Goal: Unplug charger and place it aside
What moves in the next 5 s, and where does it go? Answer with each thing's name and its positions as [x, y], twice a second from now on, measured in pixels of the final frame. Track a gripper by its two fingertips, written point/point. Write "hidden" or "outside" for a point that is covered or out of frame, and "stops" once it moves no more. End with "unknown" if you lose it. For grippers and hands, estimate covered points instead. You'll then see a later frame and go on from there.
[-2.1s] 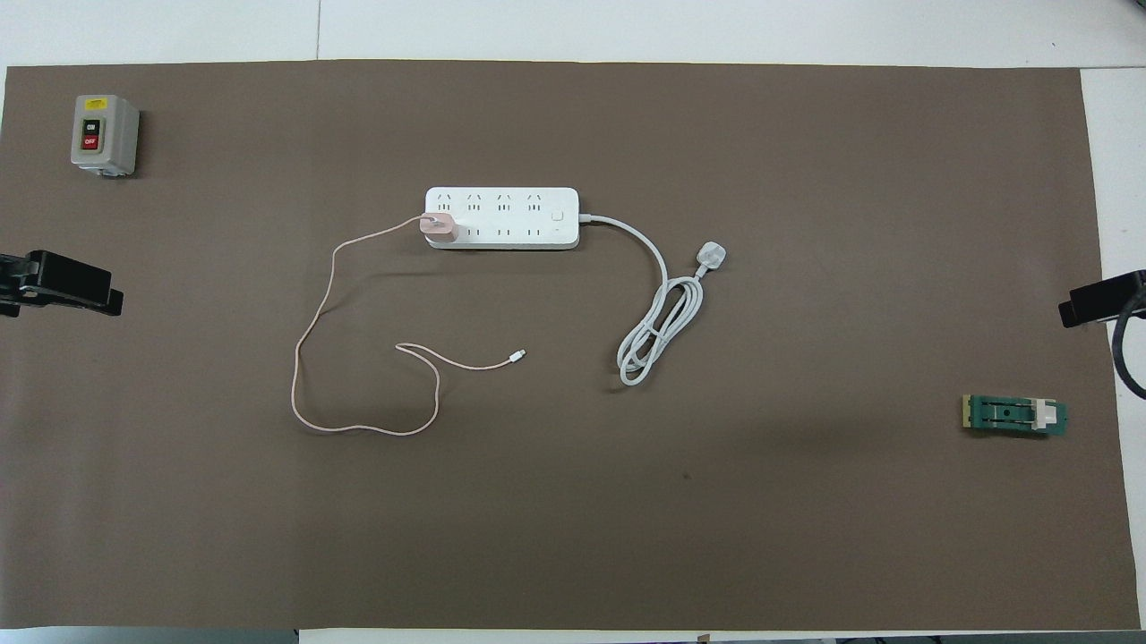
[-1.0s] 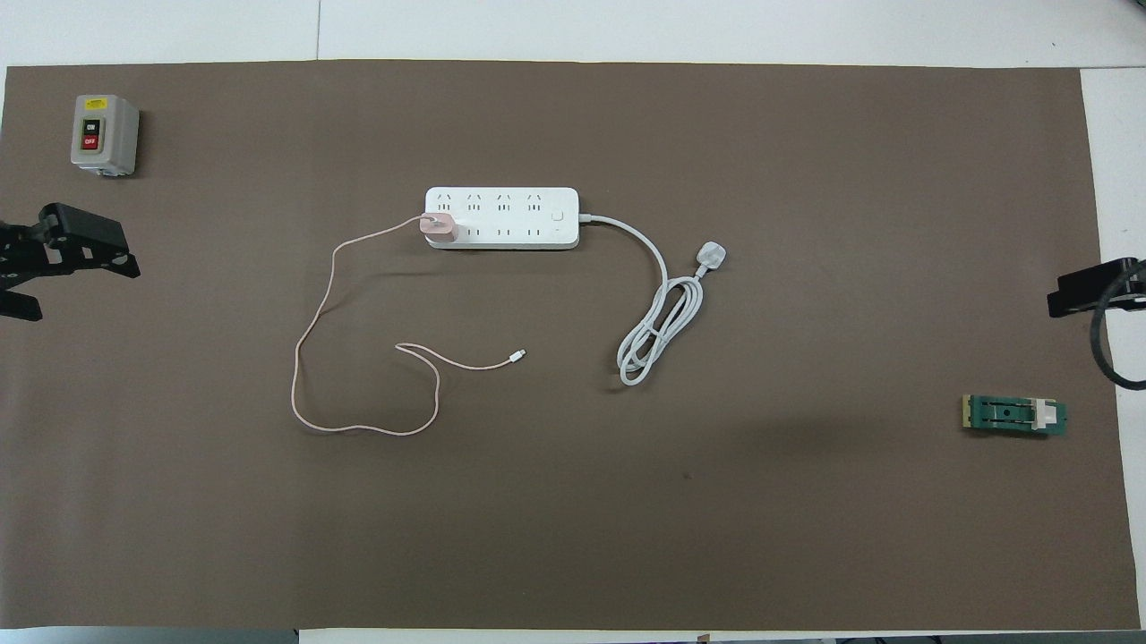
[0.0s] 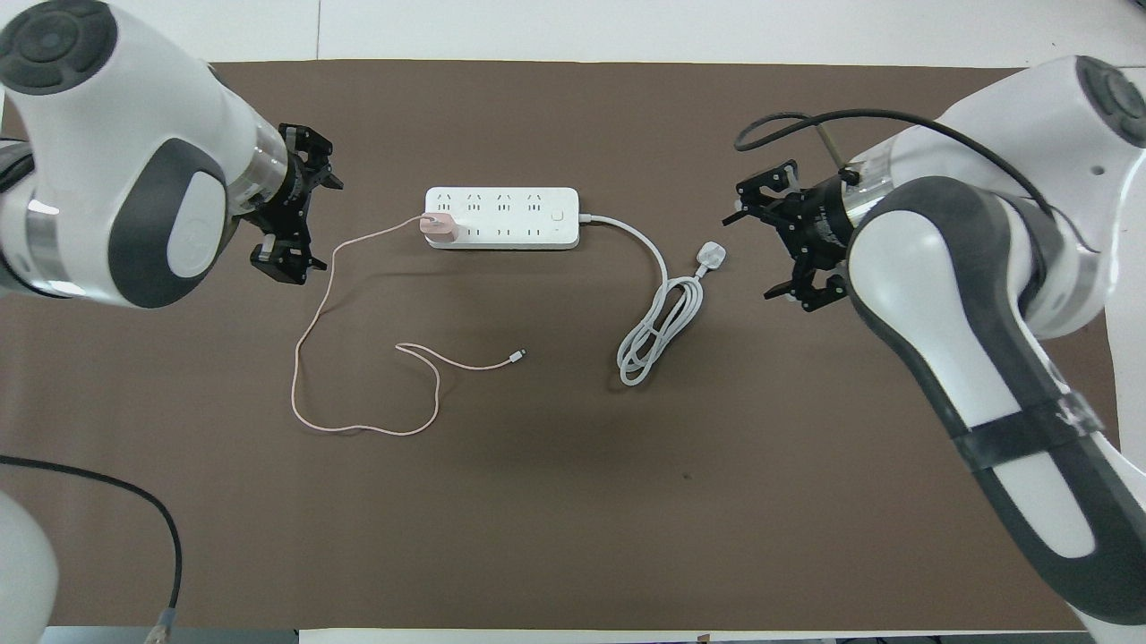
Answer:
robot's left gripper: [331, 187]/[316, 261] [405, 169]/[403, 237] [438, 186]/[435, 251] [434, 202]/[432, 265] [440, 205]/[439, 267] [441, 207]/[440, 265] [440, 212]/[439, 259] [440, 214]/[439, 255] [439, 216]/[438, 248] [439, 218]/[438, 238] [439, 218]/[438, 238]
robot's right gripper: [769, 288]/[730, 222] [635, 251]/[630, 180] [592, 240]/[587, 173] [547, 220]/[546, 158] [529, 231]/[527, 170] [535, 233]/[533, 173] [544, 235]/[541, 177] [540, 239]/[536, 181] [531, 246]/[527, 187] stops

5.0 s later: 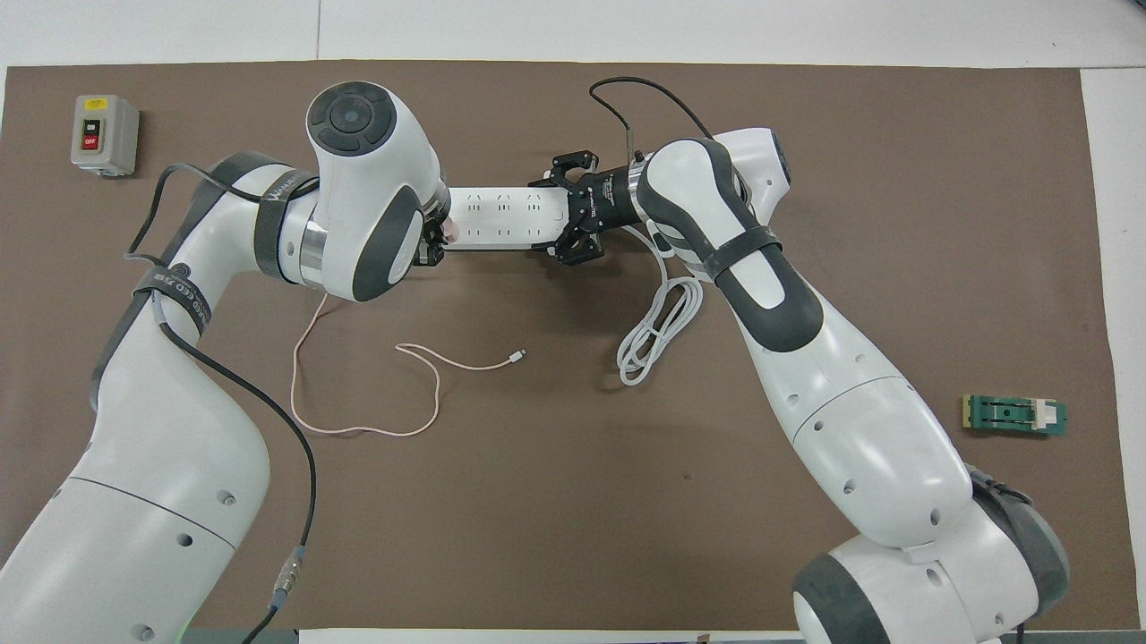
pink charger with cable: [439, 227] [428, 234] [417, 240] [406, 247] [314, 302] [255, 341] [240, 349] [230, 350] [220, 350] stops
robot's left gripper: [439, 218]/[438, 238] [438, 217]/[438, 238] [418, 210]/[416, 233] [410, 239]/[395, 256] [318, 290]/[294, 299] [266, 336]/[242, 339] [229, 353]/[203, 354] [186, 349]/[115, 356] [103, 316]/[19, 327] [55, 298]/outside [100, 295]/[7, 305]
robot's right gripper: [534, 245]/[531, 190] [534, 245]/[531, 190] [534, 245]/[531, 190] [530, 243]/[527, 184] [535, 227]/[533, 165] [645, 239]/[628, 171] [806, 255]/[751, 200] [1013, 232]/[928, 214] outside/[1072, 244] outside/[1108, 314] outside/[1103, 305]

